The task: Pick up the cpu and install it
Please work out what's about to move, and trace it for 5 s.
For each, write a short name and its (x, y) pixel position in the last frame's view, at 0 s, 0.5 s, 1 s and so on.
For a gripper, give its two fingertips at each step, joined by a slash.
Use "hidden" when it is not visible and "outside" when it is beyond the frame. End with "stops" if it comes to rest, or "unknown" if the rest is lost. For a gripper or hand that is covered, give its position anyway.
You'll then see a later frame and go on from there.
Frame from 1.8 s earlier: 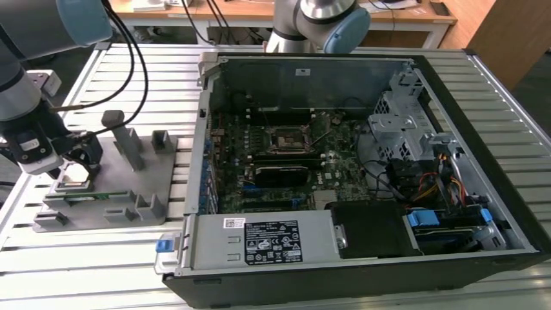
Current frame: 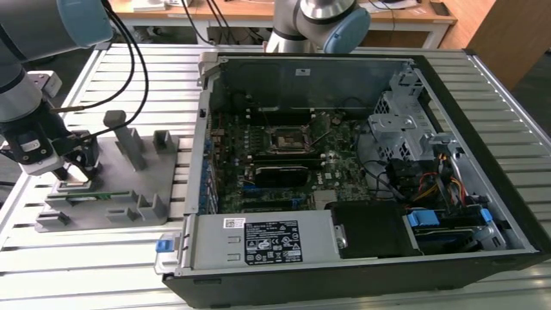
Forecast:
silver square CPU: (77, 175) (76, 174) (75, 171) (73, 169) (71, 166) (69, 164) (67, 163) (66, 162) stops
gripper: (93, 178)/(69, 180) (93, 178)/(69, 179) (91, 176)/(67, 178) (90, 174)/(65, 176) (88, 172)/(63, 173) (86, 170)/(61, 171) (85, 168)/(60, 169) stops

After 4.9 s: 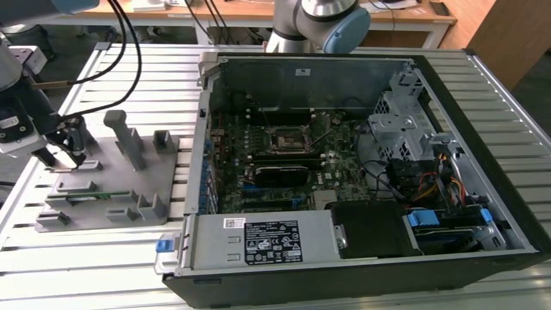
silver square CPU: (64, 159) (63, 158) (62, 157) (60, 156) (59, 155) (58, 154) (57, 152) (55, 150) (54, 148) (53, 146) (51, 144)
gripper: (83, 165)/(57, 166) (82, 164)/(56, 165) (81, 163)/(56, 164) (80, 162)/(54, 163) (79, 160)/(53, 161) (78, 159)/(52, 160) (76, 157)/(50, 158) (75, 155)/(49, 156) (74, 153)/(47, 154) (73, 151)/(46, 152) (71, 149)/(44, 150)

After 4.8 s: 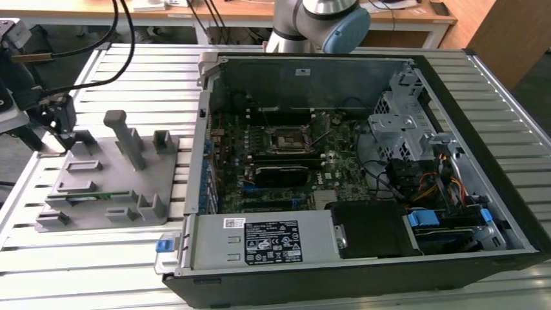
silver square CPU: (52, 145) (50, 143) (49, 140) (48, 138) (46, 136) (45, 134) (43, 131) (41, 129) (39, 127) (38, 124) (37, 122)
gripper: (72, 150)/(45, 151) (71, 148)/(43, 149) (69, 145)/(42, 146) (68, 143)/(41, 144) (67, 141)/(39, 142) (66, 138)/(38, 139) (64, 136)/(36, 137) (63, 133)/(35, 134) (62, 131)/(33, 132) (61, 129)/(32, 130) (60, 127)/(30, 128)

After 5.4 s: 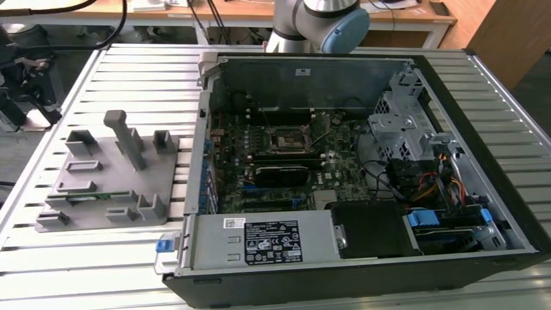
silver square CPU: (35, 120) (33, 117) (32, 115) (32, 113) (31, 111) (31, 110) (31, 108) (33, 106) (34, 104) (32, 100) (29, 94)
gripper: (58, 125)/(29, 126) (57, 123)/(27, 123) (55, 120)/(25, 121) (53, 118)/(24, 119) (52, 116)/(22, 117) (52, 115)/(22, 116) (57, 115)/(27, 116) (60, 114)/(29, 115) (58, 110)/(28, 111) (56, 106)/(25, 107) (53, 101)/(22, 102)

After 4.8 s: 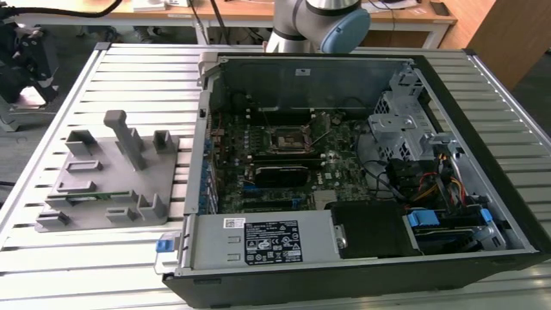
silver square CPU: (30, 96) (27, 92) (26, 89) (28, 88) (35, 88) (42, 88) (49, 88) (56, 88) (62, 88) (67, 88) (72, 88)
gripper: (54, 103)/(23, 104) (52, 98)/(20, 99) (51, 95)/(19, 96) (54, 95)/(22, 96) (60, 95)/(28, 95) (68, 95)/(36, 95) (75, 95)/(44, 95) (81, 95)/(50, 95) (87, 95)/(56, 95) (91, 95)/(60, 95) (96, 95)/(65, 95)

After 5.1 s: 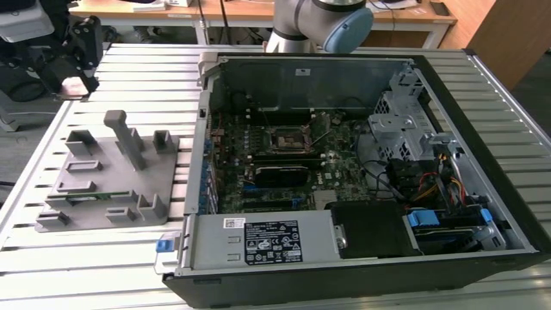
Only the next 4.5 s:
silver square CPU: (73, 88) (79, 88) (84, 88) (88, 88) (94, 88) (98, 88) (103, 88) (109, 88) (115, 88) (121, 88)
gripper: (97, 95)/(66, 95) (103, 94)/(72, 95) (107, 94)/(76, 95) (111, 94)/(81, 95) (116, 94)/(86, 95) (121, 94)/(90, 95) (125, 94)/(95, 95) (130, 94)/(100, 95) (136, 94)/(106, 95) (142, 94)/(112, 95)

